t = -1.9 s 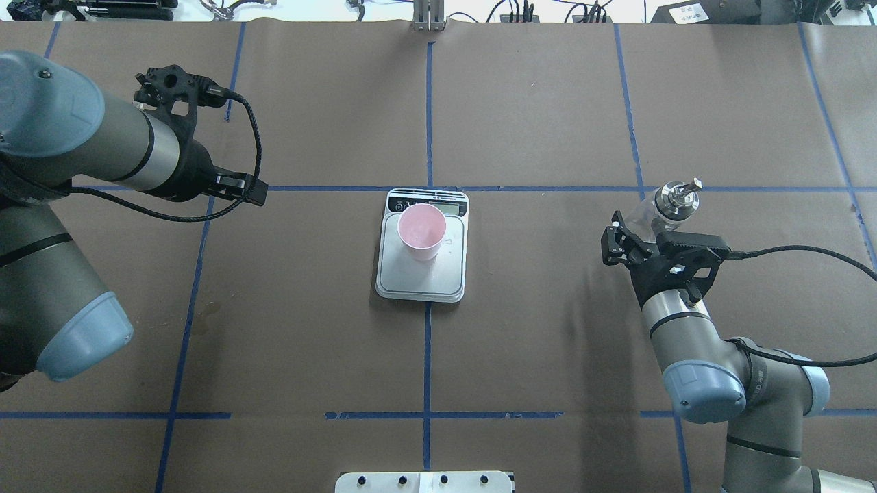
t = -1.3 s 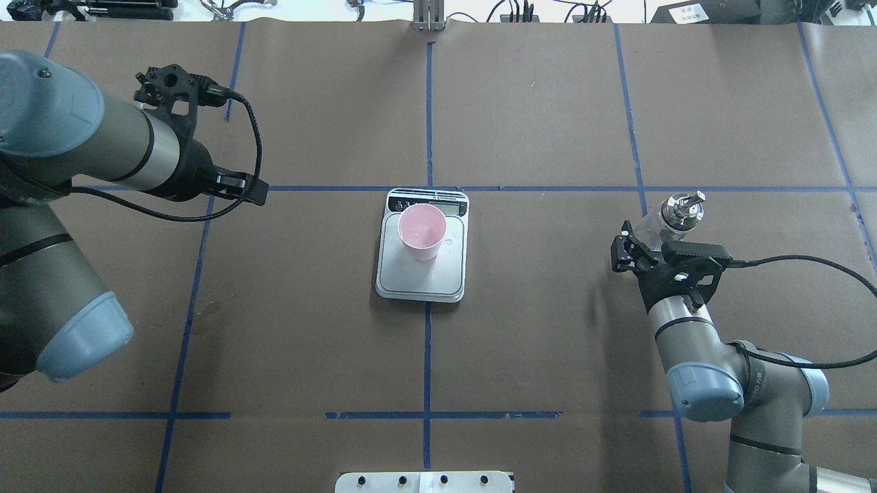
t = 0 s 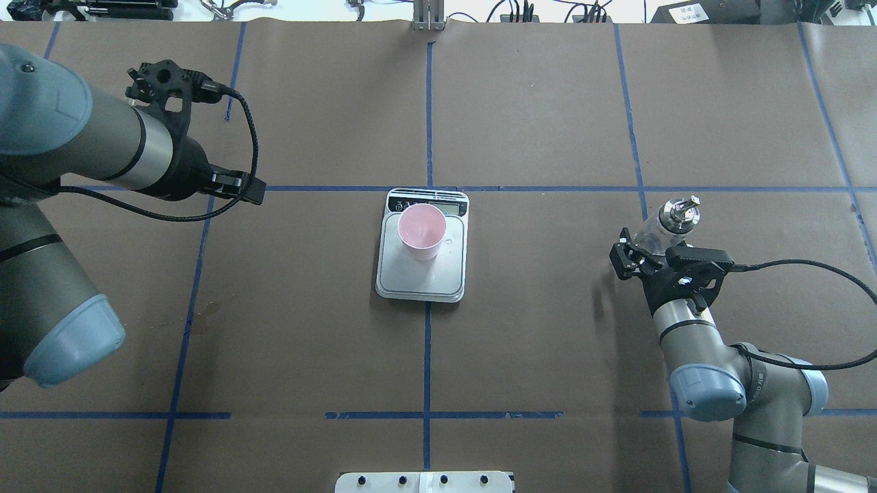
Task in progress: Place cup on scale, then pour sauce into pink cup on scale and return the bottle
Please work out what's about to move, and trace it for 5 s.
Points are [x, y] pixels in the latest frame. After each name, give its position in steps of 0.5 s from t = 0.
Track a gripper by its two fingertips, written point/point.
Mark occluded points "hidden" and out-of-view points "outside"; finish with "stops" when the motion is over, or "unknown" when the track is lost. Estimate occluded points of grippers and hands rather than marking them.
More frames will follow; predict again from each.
robot's left gripper: [210, 187]/[259, 197] [207, 188]/[257, 198] [207, 189]/[256, 199] [205, 189]/[255, 200] [181, 182]/[230, 195] [98, 140]/[147, 160] outside/[34, 126] outside outside outside outside
robot's right gripper: [625, 231]/[674, 236] [617, 244]/[666, 247] [628, 266]/[679, 267] [654, 289]/[706, 287] [699, 304]/[752, 296] [770, 278]/[823, 266] [853, 201]/outside outside outside outside outside

